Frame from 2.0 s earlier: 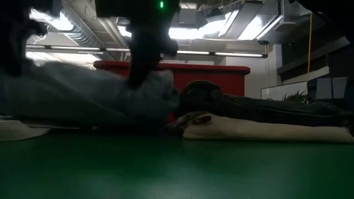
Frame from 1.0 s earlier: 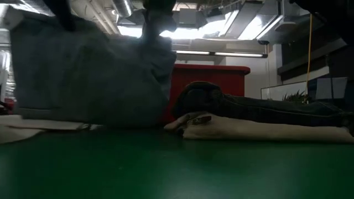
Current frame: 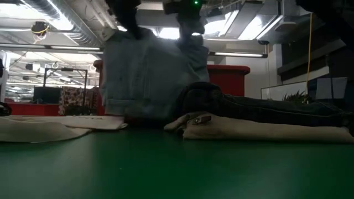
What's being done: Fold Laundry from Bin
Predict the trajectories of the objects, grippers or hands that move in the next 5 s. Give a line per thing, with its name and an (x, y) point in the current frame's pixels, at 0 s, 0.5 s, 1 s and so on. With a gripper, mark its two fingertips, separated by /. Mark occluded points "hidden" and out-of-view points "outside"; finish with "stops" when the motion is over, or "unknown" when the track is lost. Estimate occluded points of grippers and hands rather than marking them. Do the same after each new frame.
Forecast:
light blue jeans: (154, 76) (189, 70) (201, 71) (214, 73) (229, 75) (243, 75) (253, 79) (260, 82) (260, 82) (260, 89) (260, 96)
left gripper: (136, 39)/(139, 38) (168, 34)/(171, 32) (181, 36)/(184, 34) (192, 42)/(196, 40) (202, 49)/(206, 46) (212, 54)/(216, 51) (217, 62)/(221, 59) (216, 49)/(223, 43) (220, 39)/(228, 32) (212, 69)/(219, 64) (209, 82)/(215, 79)
right gripper: (183, 44)/(188, 44) (204, 30)/(209, 30) (215, 32)/(220, 32) (237, 40)/(242, 40) (267, 53)/(272, 53) (295, 67)/(301, 67) (310, 67)/(320, 66) (311, 60)/(340, 59) (302, 52)/(326, 55) (303, 81)/(327, 84) (304, 90)/(333, 92)

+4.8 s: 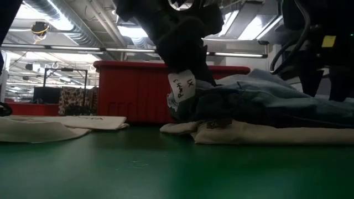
left gripper: (210, 91)/(216, 88) (207, 68)/(213, 65) (205, 65)/(209, 62) (200, 73)/(204, 71) (193, 77)/(198, 76) (186, 81)/(192, 80) (197, 73)/(202, 71) (213, 61)/(217, 58) (214, 82)/(219, 79) (210, 84)/(215, 81) (206, 78)/(211, 75)
right gripper: (309, 98)/(339, 102) (297, 76)/(324, 77) (274, 68)/(290, 70) (258, 71)/(264, 75) (264, 77)/(271, 80) (270, 83)/(278, 84) (287, 80)/(297, 82) (306, 76)/(319, 78) (324, 93)/(339, 95) (314, 84)/(326, 86) (284, 65)/(290, 67)

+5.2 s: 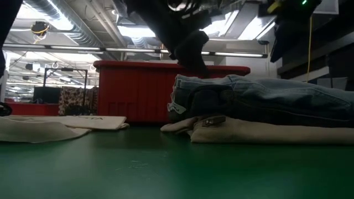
left gripper: (205, 78)/(209, 76) (195, 86)/(201, 84) (184, 82)/(189, 80) (163, 41)/(168, 38) (133, 17)/(138, 14) (127, 14)/(132, 11) stops
right gripper: (272, 61)/(275, 62) (270, 82)/(276, 83) (278, 87)/(284, 87) (263, 82)/(270, 82) (233, 52)/(239, 55) (215, 44)/(221, 47) (199, 42)/(207, 45) (189, 54)/(199, 56) (188, 71)/(199, 72) (190, 83)/(202, 84) (192, 92)/(202, 93)

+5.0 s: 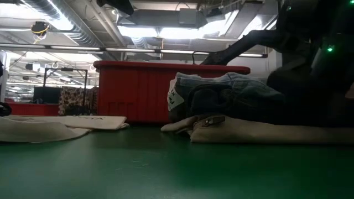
dark green buttoned shirt: hidden hidden hidden hidden (174, 50) (180, 39) (184, 32) (186, 30) (188, 30) (187, 30) (184, 29)
left gripper: (128, 15)/(133, 12) (128, 15)/(133, 12) (128, 16)/(133, 12) (129, 16)/(133, 12) (129, 16)/(133, 12) (137, 19)/(144, 15) (152, 30)/(159, 27) (165, 39)/(173, 35) (171, 46)/(181, 40) (172, 48)/(179, 43) (165, 40)/(170, 37)
right gripper: (192, 92)/(202, 93) (193, 93)/(199, 94) (191, 75)/(195, 77) (187, 53)/(191, 55) (183, 30)/(187, 34) (188, 8)/(191, 11) outside outside outside outside outside

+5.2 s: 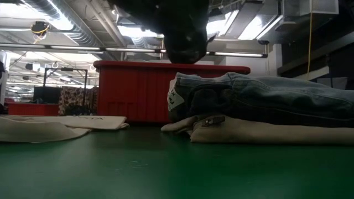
dark green buttoned shirt: (183, 28) (167, 18) (145, 21) (143, 32) (153, 41) (155, 48) (155, 54) (158, 67) (162, 75) (159, 73) (152, 71)
left gripper: (161, 34)/(166, 32) (136, 11)/(140, 9) outside (78, 4)/(82, 2) (75, 15)/(80, 14) (75, 21)/(80, 20) (71, 27)/(76, 25) (67, 42)/(73, 41) (65, 55)/(71, 54) (57, 59)/(64, 58) (46, 62)/(53, 61)
right gripper: outside outside outside outside (225, 9)/(231, 9) (221, 17)/(227, 18) (225, 25)/(231, 25) (243, 42)/(249, 42) (262, 57)/(268, 57) (256, 45)/(264, 44) (242, 22)/(253, 17)

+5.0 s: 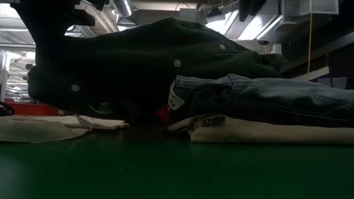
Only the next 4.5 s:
right gripper: (242, 22)/(253, 17) (259, 52)/(271, 54) (267, 64)/(274, 65) (288, 42)/(295, 41) (302, 28)/(307, 26) (297, 40)/(305, 37) (288, 56)/(298, 55) (278, 70)/(283, 70) (284, 68)/(289, 68) (288, 66)/(294, 66)

